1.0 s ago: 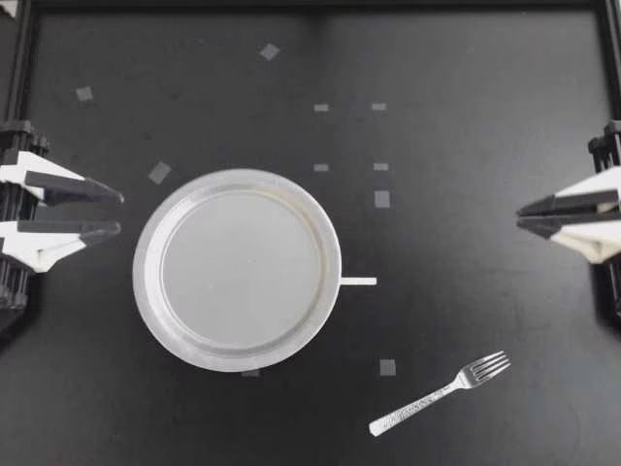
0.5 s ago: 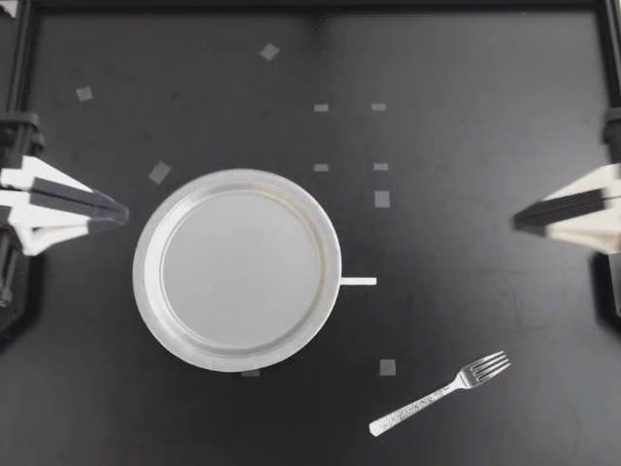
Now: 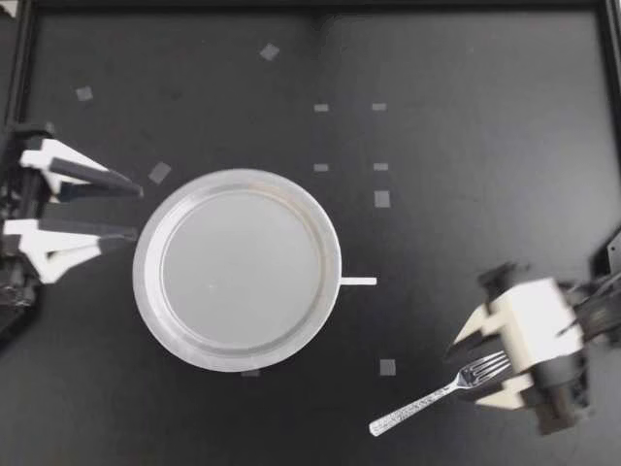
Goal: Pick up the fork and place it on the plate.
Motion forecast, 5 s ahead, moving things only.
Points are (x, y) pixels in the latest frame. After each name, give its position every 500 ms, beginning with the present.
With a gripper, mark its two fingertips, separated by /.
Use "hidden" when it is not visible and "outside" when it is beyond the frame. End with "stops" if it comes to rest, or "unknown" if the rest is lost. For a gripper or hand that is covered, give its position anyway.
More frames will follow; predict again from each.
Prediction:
silver fork: (441, 392) (441, 392) (441, 392) (441, 392) (432, 397) (352, 209) (291, 143) (267, 196) (262, 214) stops
robot's left gripper: (131, 184)/(124, 238) (160, 195)/(154, 250) (156, 196)/(150, 250) (155, 197)/(150, 251) (155, 199)/(149, 252) (173, 208)/(163, 220) (171, 241)/(161, 230) (187, 254)/(171, 242) (190, 275)/(170, 263) (187, 274)/(181, 270) (188, 274)/(184, 272)
robot's right gripper: (465, 397)/(447, 345) (458, 418)/(442, 373) (446, 420)/(433, 378) (446, 416)/(436, 381) (435, 396)/(435, 396) (348, 221)/(348, 221) (290, 133)/(290, 132) (274, 189)/(274, 189) (265, 215)/(265, 215) (265, 217)/(265, 217) (267, 223)/(264, 211)

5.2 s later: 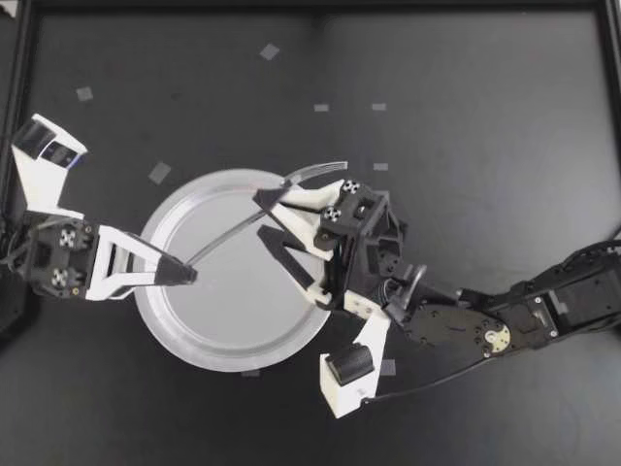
silver fork: (260, 215) (187, 217) (175, 261) (164, 263) (166, 256) (182, 258) (179, 261) stops
robot's left gripper: (187, 273)/(184, 273) (102, 252)/(104, 259) (109, 284)/(111, 292) (99, 286)/(101, 293) (104, 295)/(108, 301) (126, 301)/(130, 307) (117, 290)/(138, 319) (128, 285)/(149, 319) (174, 252)/(165, 310) (245, 234)/(238, 297) (272, 242)/(268, 301)
robot's right gripper: (264, 237)/(258, 189) (312, 169)/(352, 97) (370, 169)/(424, 100) (356, 192)/(404, 128) (348, 199)/(394, 134) (348, 199)/(394, 135) (347, 201)/(393, 136) (347, 206)/(390, 139) (341, 308)/(354, 224) (416, 285)/(425, 211) (412, 284)/(423, 212)

